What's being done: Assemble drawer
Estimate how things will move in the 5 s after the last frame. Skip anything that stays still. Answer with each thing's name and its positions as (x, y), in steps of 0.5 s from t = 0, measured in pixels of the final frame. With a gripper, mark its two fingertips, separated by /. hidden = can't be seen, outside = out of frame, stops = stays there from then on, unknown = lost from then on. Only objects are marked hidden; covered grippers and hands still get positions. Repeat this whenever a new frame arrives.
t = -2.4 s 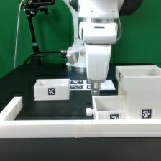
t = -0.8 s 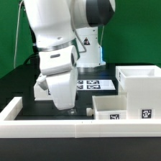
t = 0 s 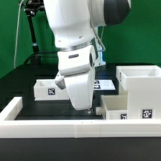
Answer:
white drawer with knob: (120, 110) (129, 110) (135, 109) stops
gripper: (89, 113)/(91, 100) (99, 113)/(101, 100) (107, 111)/(106, 98) (100, 111)/(99, 98) (77, 96)/(83, 86) (75, 90)/(82, 81) (64, 88)/(73, 80) (54, 81)/(69, 76) (48, 80)/(70, 77) (54, 78)/(76, 76) (55, 78)/(77, 77)

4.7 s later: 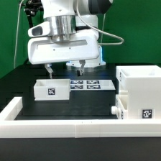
white drawer with knob: (52, 90) (52, 90) (52, 90) (52, 90) (52, 90) (52, 90) (51, 90) (50, 90) (53, 84) (57, 79) (63, 79)
gripper: (54, 78)/(76, 76) (60, 79)/(81, 78) (58, 85)/(78, 84) (60, 86)/(81, 85) (61, 91)/(81, 90) (56, 91)/(76, 91) (62, 91)/(69, 91) (65, 91)/(66, 91) (67, 87)/(69, 87) (72, 77)/(74, 77) (73, 78)/(74, 78)

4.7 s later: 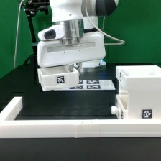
white drawer with knob: (59, 77) (65, 80) (72, 82) (78, 85) (84, 89) (91, 91) (103, 94) (104, 94) (106, 95) stops
gripper: (72, 78)/(74, 77) (73, 79)/(74, 79) (73, 81)/(74, 80) (74, 83)/(74, 83) (80, 87)/(80, 87) (83, 88)/(83, 88) (92, 91)/(92, 91) (93, 92)/(93, 91) (96, 93)/(96, 93) (98, 93)/(98, 93) (98, 93)/(98, 92)

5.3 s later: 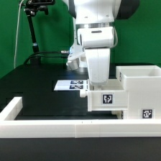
gripper: (97, 93)/(97, 92) (99, 93)/(99, 93) (97, 93)/(97, 93) (96, 93)/(96, 93) (97, 93)/(97, 93) (96, 93)/(96, 93) (96, 94)/(96, 93) (100, 94)/(100, 93) (101, 94)/(101, 94) (94, 94)/(94, 93) (95, 95)/(95, 95)

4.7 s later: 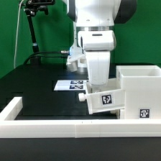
white drawer with knob: (134, 109) (135, 109) (135, 109) (136, 109) (135, 109) (135, 109) (132, 109) (128, 109) (132, 109) (135, 109) (135, 109)
white drawer with knob: (105, 95) (105, 96) (105, 96) (105, 96) (106, 96) (106, 96) (102, 97) (98, 97) (100, 97) (105, 96) (105, 96)
white drawer housing: (141, 93) (142, 93) (142, 93) (143, 93) (142, 94) (142, 94) (140, 93) (137, 92) (139, 93) (142, 93) (142, 93)
gripper: (95, 95)/(95, 94) (96, 95)/(96, 95) (98, 96)/(98, 95) (99, 95)/(99, 95) (100, 95)/(100, 94) (100, 95)/(100, 94) (98, 95)/(98, 95) (89, 97)/(89, 96) (92, 97)/(92, 96) (100, 95)/(100, 95) (100, 95)/(100, 95)

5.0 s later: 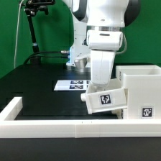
white drawer with knob: (105, 96) (106, 94) (102, 91) (105, 92) (106, 92) (107, 93) (104, 95) (96, 104) (91, 109) (90, 110) (90, 110)
gripper: (100, 95)/(100, 95) (103, 94)/(103, 93) (101, 89)/(101, 89) (99, 90)/(99, 89) (99, 89)/(99, 89) (98, 89)/(98, 88) (97, 89)/(97, 89) (97, 93)/(97, 86) (94, 94)/(94, 83) (81, 81)/(82, 72) (78, 88)/(80, 78)

